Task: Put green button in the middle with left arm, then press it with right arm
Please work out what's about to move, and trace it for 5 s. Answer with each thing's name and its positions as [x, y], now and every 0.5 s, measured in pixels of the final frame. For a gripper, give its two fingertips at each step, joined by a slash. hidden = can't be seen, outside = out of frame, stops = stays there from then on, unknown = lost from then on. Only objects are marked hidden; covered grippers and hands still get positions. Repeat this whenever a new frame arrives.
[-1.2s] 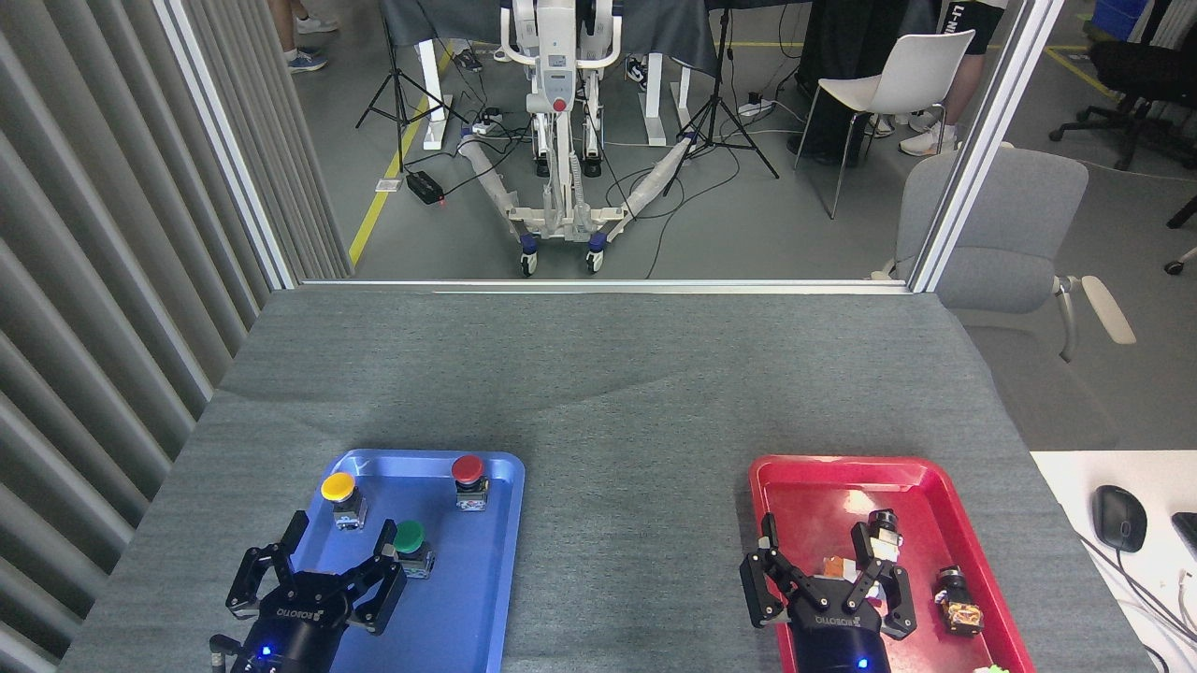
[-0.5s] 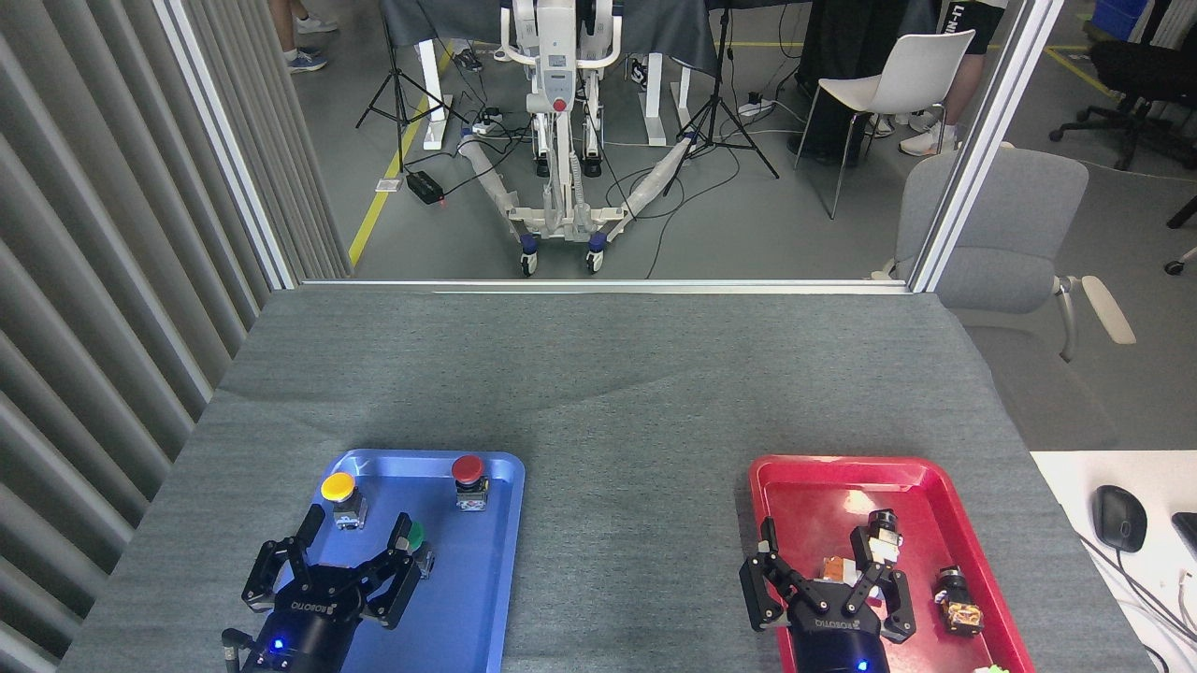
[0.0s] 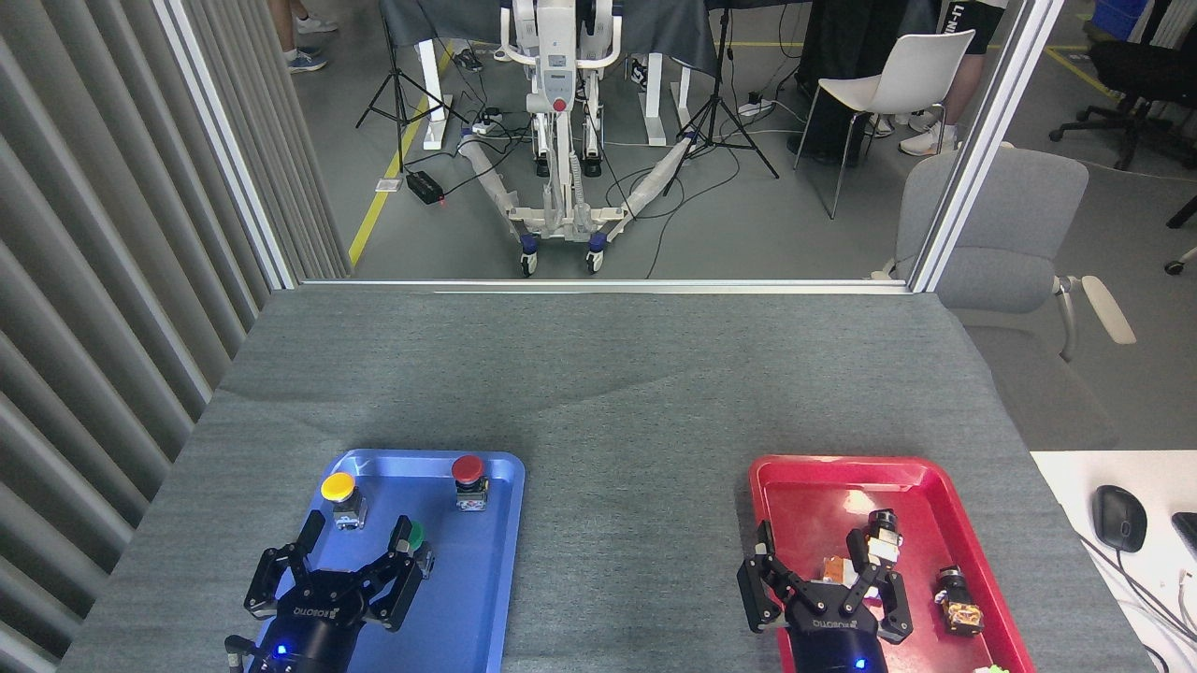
green push button: [412, 548] [412, 548] [412, 548] [412, 548] [412, 548] [412, 548] [414, 547] [482, 502] [585, 516] [644, 543] [643, 557]
robot's left gripper: [320, 508]/[399, 512] [328, 491]/[407, 494] [328, 492]/[407, 496] [334, 541]/[412, 546] [364, 552]/[438, 556] [368, 551]/[439, 554] [406, 541]/[412, 541] [473, 489]/[473, 489] [650, 529]/[650, 529] [654, 539]/[656, 541] [647, 548]/[661, 559]

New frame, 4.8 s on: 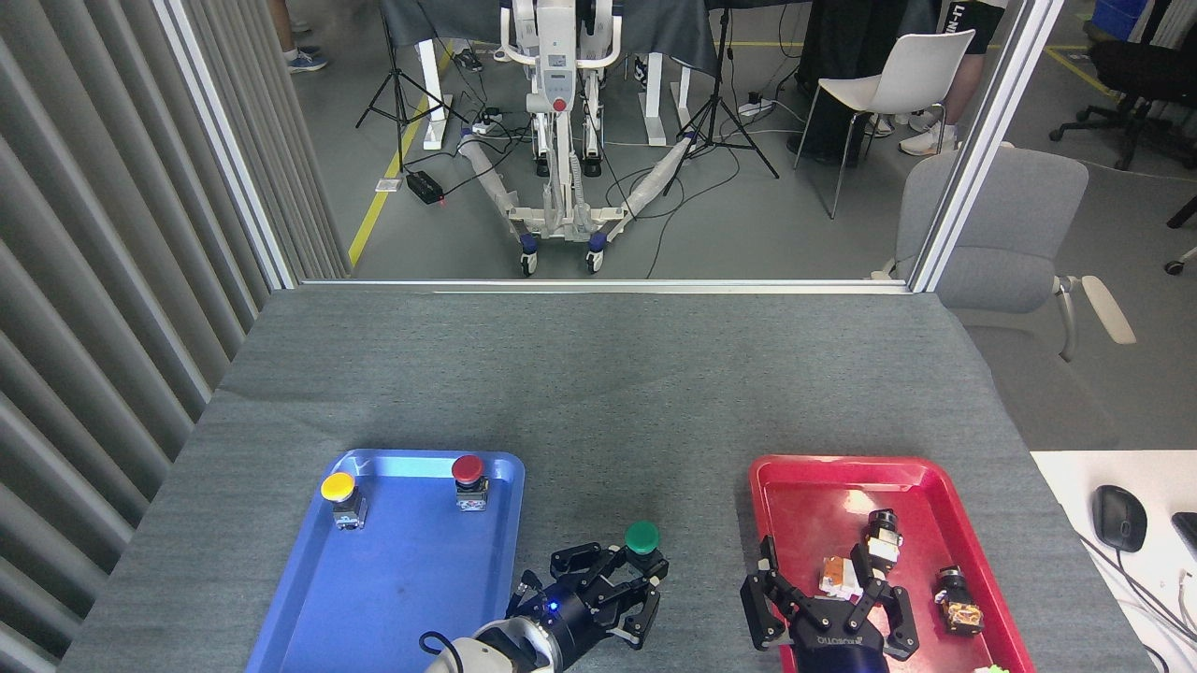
robot's left gripper: [649, 542]/[658, 549] [617, 541]/[673, 580] [530, 516]/[597, 546] [318, 555]/[406, 554] [301, 550]/[390, 553] [293, 558]/[382, 561] [290, 558]/[379, 560] [272, 557]/[361, 556] [262, 564]/[352, 561] stops
robot's right gripper: [851, 547]/[770, 541] [853, 548]/[770, 541] [854, 549]/[771, 542] [804, 534]/[777, 533] [760, 533]/[760, 533] [696, 520]/[696, 520] [656, 538]/[656, 538] [656, 559]/[656, 559] [655, 562]/[654, 562] [720, 534]/[647, 550] [776, 533]/[702, 543]

